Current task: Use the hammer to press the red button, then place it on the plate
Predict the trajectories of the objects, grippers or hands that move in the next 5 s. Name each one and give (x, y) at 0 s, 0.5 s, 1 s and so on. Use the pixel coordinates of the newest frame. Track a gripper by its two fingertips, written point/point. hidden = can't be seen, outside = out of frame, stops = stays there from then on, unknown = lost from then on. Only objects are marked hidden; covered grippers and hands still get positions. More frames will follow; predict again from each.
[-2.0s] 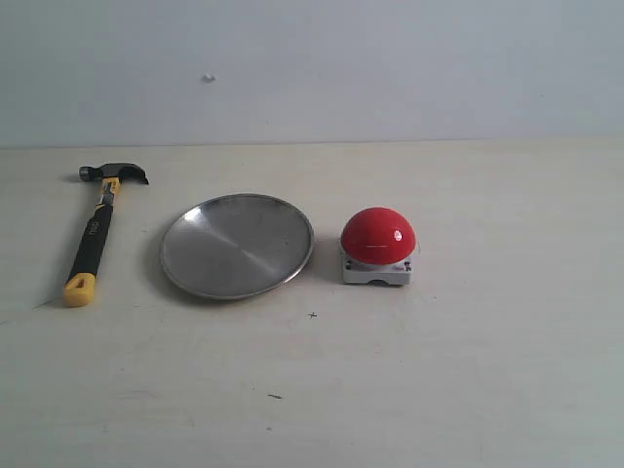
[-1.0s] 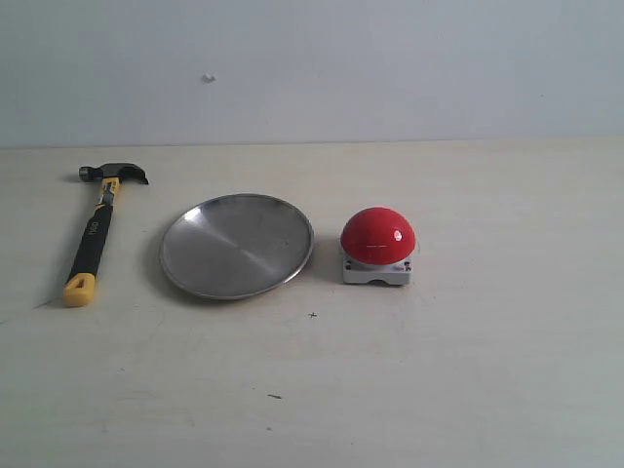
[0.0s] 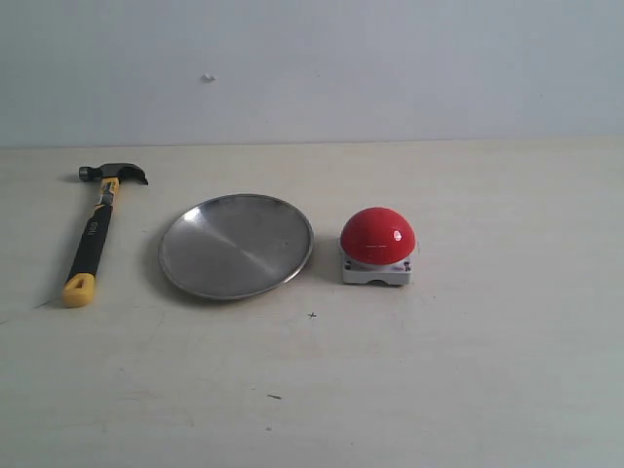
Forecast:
robot's left gripper: outside outside outside outside outside outside outside (59, 136)/(64, 135) (79, 140)/(108, 136) (85, 149)/(117, 143) (85, 177)/(121, 171)

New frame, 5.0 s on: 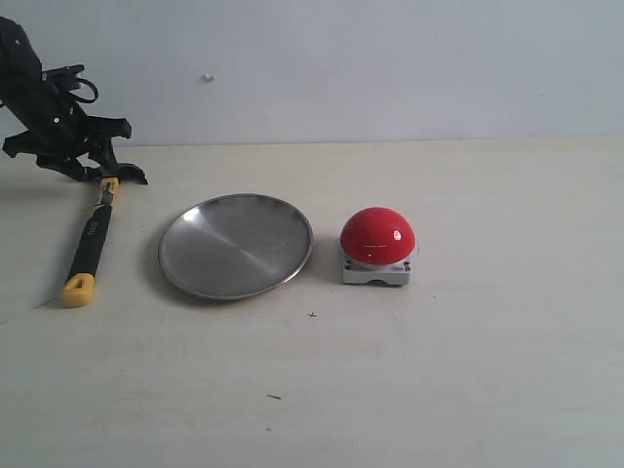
robot's left gripper: (85, 177)/(121, 171) (90, 183)/(125, 177) (94, 189)/(125, 184) (93, 194)/(126, 188) (93, 194)/(126, 189) (92, 196)/(125, 191) (99, 202)/(120, 198) (116, 207)/(137, 203) (103, 207)/(139, 201) (92, 198)/(128, 194) (94, 206)/(131, 202)

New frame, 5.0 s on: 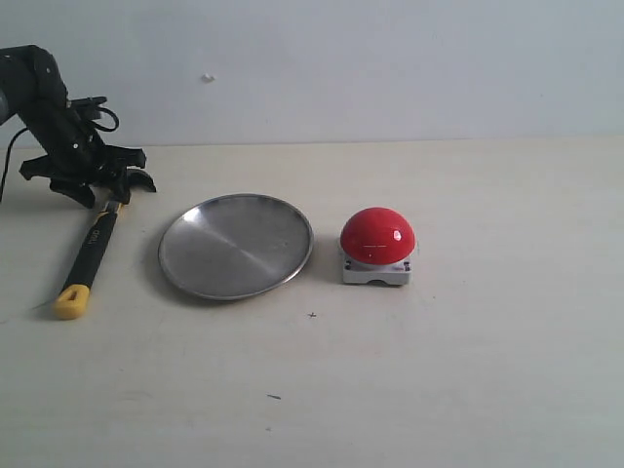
black and yellow claw hammer: (97, 241) (84, 241) (97, 239) (87, 230) (77, 222) (82, 218) (109, 222) (136, 226) (159, 216) (173, 206) (193, 193)
robot's left gripper: (94, 206)/(131, 202) (105, 206)/(126, 204) (118, 197)/(138, 195) (115, 172)/(136, 169) (108, 169)/(130, 166) (123, 162)/(146, 159) (159, 168)/(181, 165) (189, 174)/(209, 169) (203, 162)/(221, 155) (212, 148)/(229, 140) (233, 139)/(248, 129)
robot's right gripper: outside outside outside outside outside outside outside outside outside outside (466, 185)/(467, 185)

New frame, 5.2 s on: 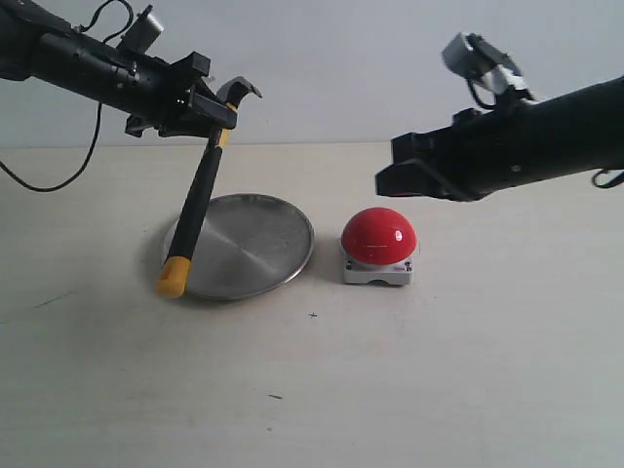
black and yellow claw hammer: (201, 188) (199, 174) (204, 167) (211, 159) (215, 156) (213, 161) (211, 167) (242, 155) (295, 132) (347, 109) (408, 138)
robot's left gripper: (227, 130)/(241, 119) (223, 115)/(235, 102) (227, 103)/(239, 91) (230, 96)/(241, 83) (230, 95)/(241, 81) (225, 95)/(235, 81) (205, 103)/(223, 81) (170, 136)/(190, 116) (118, 118)/(119, 117) (71, 97)/(72, 97) outside
robot's right gripper: (372, 189)/(381, 191) (224, 183)/(268, 190) (185, 191)/(232, 202) (181, 183)/(229, 194) (178, 196)/(223, 205) (184, 202)/(203, 206) (182, 205)/(201, 209) (185, 195)/(204, 199) (205, 186)/(225, 189) (304, 142)/(326, 141) (399, 203)/(424, 200)

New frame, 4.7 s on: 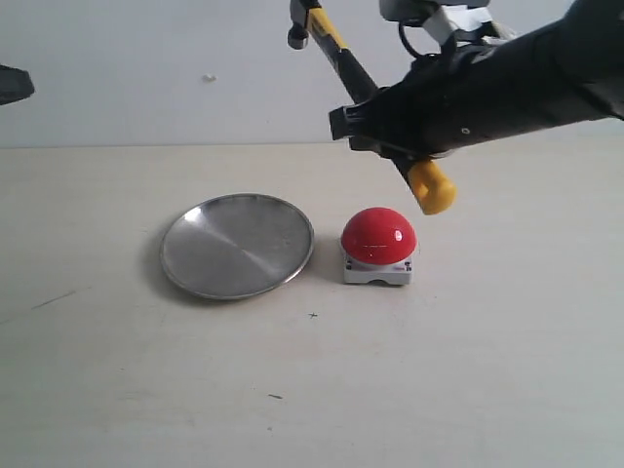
black and yellow claw hammer: (369, 99) (434, 164) (499, 228) (504, 240) (470, 224) (464, 158) (457, 136) (435, 118) (361, 129) (295, 148) (262, 170)
robot's left gripper: (28, 84)/(28, 84) outside outside stops
robot's right gripper: (347, 139)/(369, 137) (414, 221)/(438, 216) (510, 285)/(538, 279) (473, 272)/(500, 266) (444, 257)/(469, 252) (435, 238)/(460, 233) (419, 228)/(443, 225) (399, 159)/(423, 163) (317, 114)/(338, 124) (256, 180)/(274, 191) (212, 194)/(229, 206)

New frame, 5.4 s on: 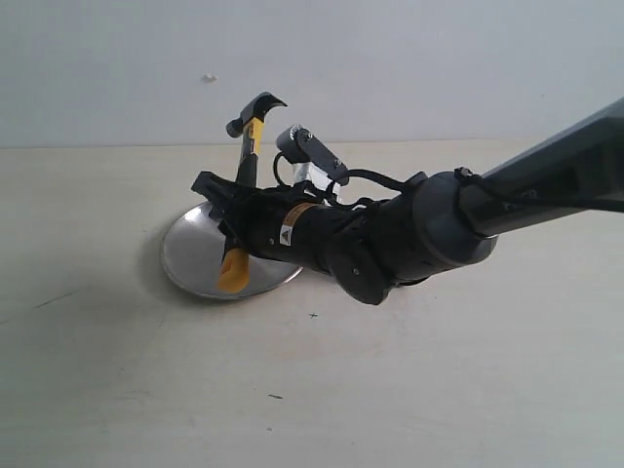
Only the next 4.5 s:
black and yellow claw hammer: (246, 190) (245, 195) (247, 226) (236, 234) (236, 236) (234, 239) stops
robot's right gripper: (212, 207)/(229, 219) (213, 213)/(230, 224) (216, 241)/(232, 253) (204, 248)/(219, 260) (204, 248)/(220, 260) (203, 252)/(223, 265) (203, 247)/(234, 265) (204, 231)/(238, 247) (267, 187)/(267, 187) (437, 203)/(438, 203)

